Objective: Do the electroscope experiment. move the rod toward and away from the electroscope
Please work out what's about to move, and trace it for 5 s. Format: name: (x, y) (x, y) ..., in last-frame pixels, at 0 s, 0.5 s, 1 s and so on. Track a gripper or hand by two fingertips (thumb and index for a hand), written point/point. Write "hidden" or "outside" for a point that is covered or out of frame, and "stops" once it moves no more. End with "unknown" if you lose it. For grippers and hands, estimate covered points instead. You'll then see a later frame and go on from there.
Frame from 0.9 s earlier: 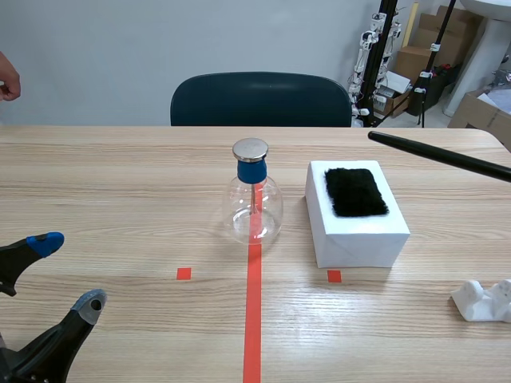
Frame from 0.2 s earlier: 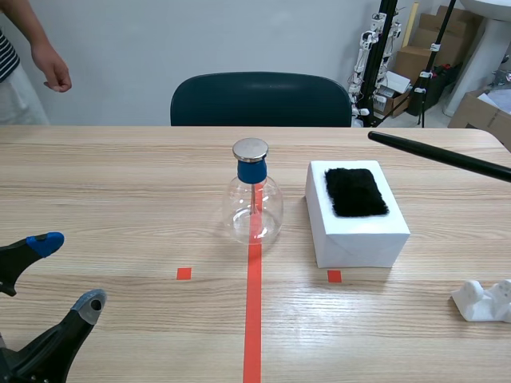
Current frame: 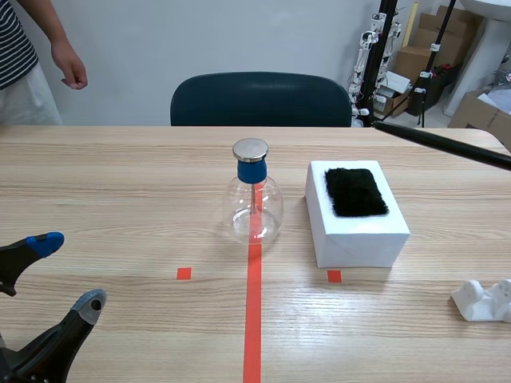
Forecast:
black rod: (487, 157) (473, 86) (397, 69) (392, 100) (390, 115) (389, 133) (387, 159) (384, 186) stops
human hand: (62, 81)/(76, 88) (77, 85)/(88, 93) (78, 86)/(90, 93) (78, 88)/(90, 96) (77, 90)/(88, 98) (73, 92)/(84, 98) (67, 94)/(77, 97) (46, 95)/(55, 96) outside outside outside
robot's right gripper: outside outside (461, 66)/(468, 51) (432, 101)/(435, 89) (422, 110)/(424, 98) (450, 76)/(456, 62) outside (506, 224)/outside (508, 229)/outside stops

